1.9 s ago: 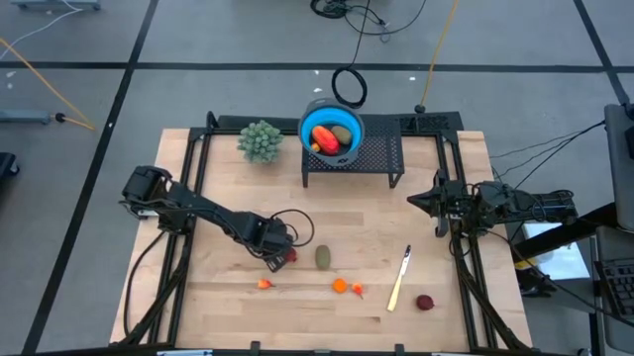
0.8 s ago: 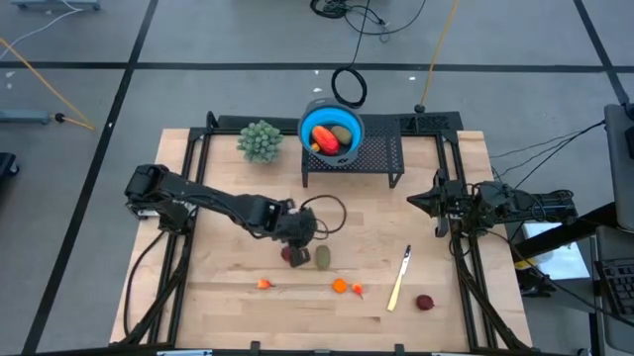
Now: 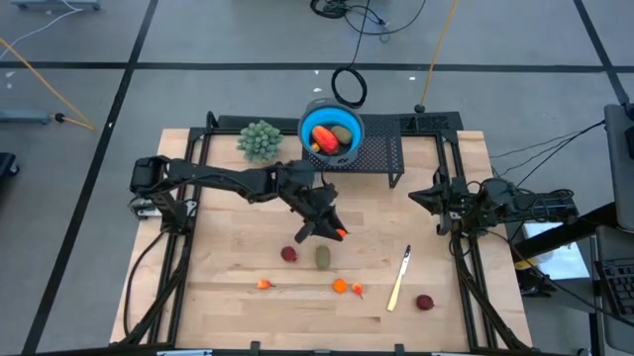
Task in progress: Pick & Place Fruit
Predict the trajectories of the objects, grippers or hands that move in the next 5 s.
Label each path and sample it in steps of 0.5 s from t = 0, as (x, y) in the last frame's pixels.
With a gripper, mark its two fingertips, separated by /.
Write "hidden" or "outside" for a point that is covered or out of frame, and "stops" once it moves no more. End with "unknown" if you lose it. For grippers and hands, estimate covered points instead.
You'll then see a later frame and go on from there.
small orange-red fruit: (340, 233) (329, 213) (313, 209) (332, 207) (350, 201) (353, 196) (353, 196) (351, 201) (350, 207) (351, 212) (351, 214)
robot's left gripper: (345, 234)/(342, 239) (335, 215)/(328, 219) (311, 215)/(303, 220) (347, 206)/(346, 209) (355, 198)/(356, 204) (356, 194)/(357, 200) (356, 194)/(358, 200) (354, 199)/(355, 204) (355, 207)/(356, 213) (355, 211)/(356, 217) (355, 214)/(356, 219)
robot's right gripper: (409, 195)/(409, 195) (393, 201)/(393, 200) (387, 201)/(387, 201) (384, 200)/(384, 199) (368, 205)/(368, 196) (361, 208)/(362, 190) (351, 209)/(352, 188) (349, 208)/(350, 189) (349, 214)/(349, 198) (348, 219)/(347, 203) (347, 219)/(346, 206)

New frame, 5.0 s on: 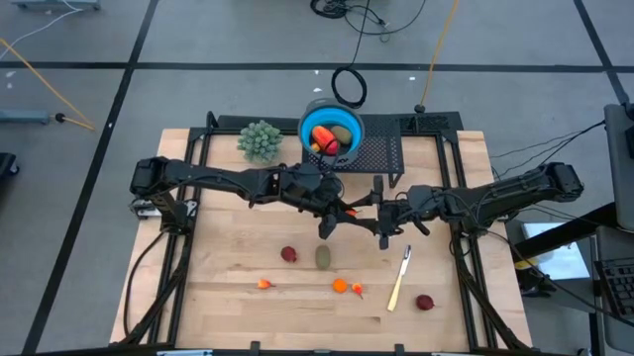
small orange-red fruit: (351, 214) (351, 214) (342, 211) (342, 211) (344, 211) (344, 212) (344, 212) (344, 212) (344, 212) (345, 192) (347, 159)
robot's left gripper: (355, 214)/(356, 219) (355, 216)/(355, 221) (345, 212)/(346, 218) (345, 211)/(346, 216) (348, 212)/(349, 217) (348, 213)/(349, 219) (347, 214)/(348, 219) (346, 214)/(347, 220) (346, 209)/(348, 222) (333, 197)/(338, 209) (313, 186)/(319, 196)
robot's right gripper: (347, 219)/(346, 206) (347, 220)/(346, 207) (348, 219)/(347, 207) (350, 219)/(349, 206) (350, 213)/(349, 206) (349, 210)/(349, 207) (349, 209)/(349, 209) (350, 210)/(350, 210) (351, 210)/(351, 210) (352, 206)/(352, 206) (356, 161)/(356, 161)

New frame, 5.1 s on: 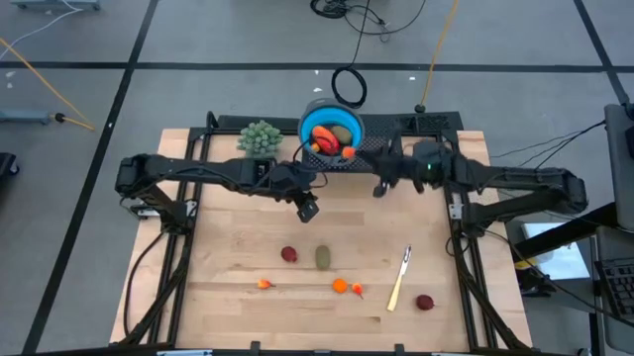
small orange-red fruit: (348, 152) (347, 137) (344, 137) (343, 147) stops
robot's left gripper: (312, 189)/(317, 198) (315, 196)/(317, 199) (299, 189)/(300, 190) (278, 184)/(278, 185) (272, 183)/(272, 184) (272, 184)/(272, 184) (280, 190)/(280, 191) (287, 202)/(287, 202) (296, 216)/(297, 216) (305, 241)/(305, 241) (299, 246)/(300, 248)
robot's right gripper: (357, 151)/(357, 151) (350, 131)/(350, 131) (348, 136)/(348, 136) (347, 145)/(347, 145) (345, 144)/(345, 143) (346, 145)/(347, 140) (372, 155)/(372, 155) (395, 170)/(395, 170) (400, 179)/(400, 179) (404, 185)/(404, 185) (403, 191)/(403, 191)

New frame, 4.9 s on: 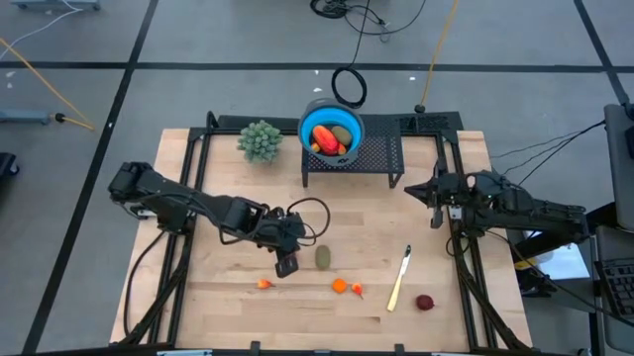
dark red pomegranate: (288, 254) (288, 254) (288, 254) (288, 254) hidden hidden hidden (311, 216) (312, 226) (285, 230) (291, 198)
robot's left gripper: (299, 248)/(300, 249) (297, 236)/(298, 246) (287, 232)/(285, 252) (295, 242)/(289, 263) (293, 245)/(287, 265) (292, 248)/(288, 261) (294, 229)/(293, 242) (319, 208)/(318, 223) (321, 220)/(311, 238) (288, 224)/(273, 243) (308, 172)/(300, 190)

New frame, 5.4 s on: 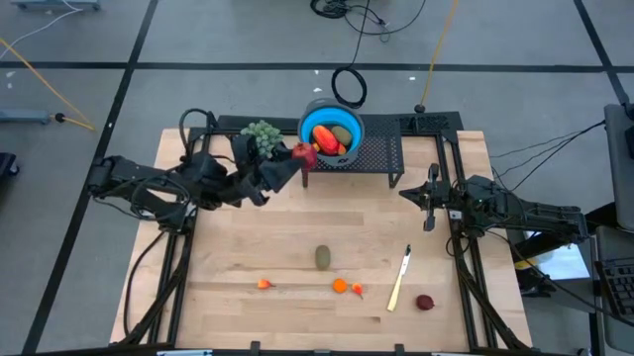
dark red pomegranate: (304, 156) (322, 166) (314, 139) (318, 114) (327, 110) (329, 114) (330, 119) stops
robot's left gripper: (310, 149)/(304, 158) (324, 160)/(329, 170) (314, 132)/(321, 142) (317, 108)/(324, 119) (327, 103)/(333, 115) (329, 112)/(333, 124) (329, 114)/(333, 125) (329, 114)/(334, 126) (322, 101)/(330, 117) (305, 143)/(313, 159) (302, 199)/(311, 216)

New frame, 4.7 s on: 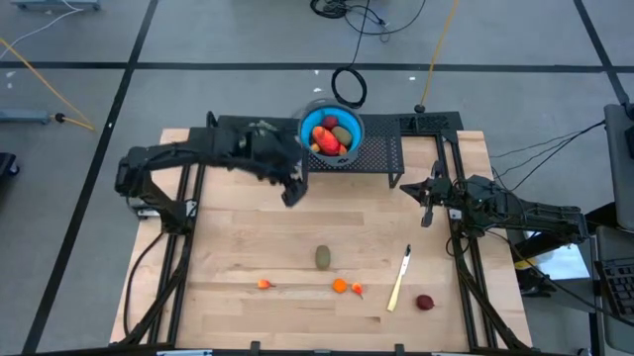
brown kiwi: (323, 257) (323, 257) (323, 257) (323, 257) (323, 257) (323, 257) (323, 255) hidden hidden hidden (361, 211)
robot's left gripper: (299, 172)/(307, 187) (305, 211)/(312, 229) (305, 226)/(318, 238) (309, 235)/(325, 241) (315, 245)/(332, 247) (314, 250)/(331, 252) (312, 255)/(329, 257) (315, 256)/(326, 257) (323, 245)/(334, 248) (340, 214)/(349, 222) (378, 217)/(378, 233)

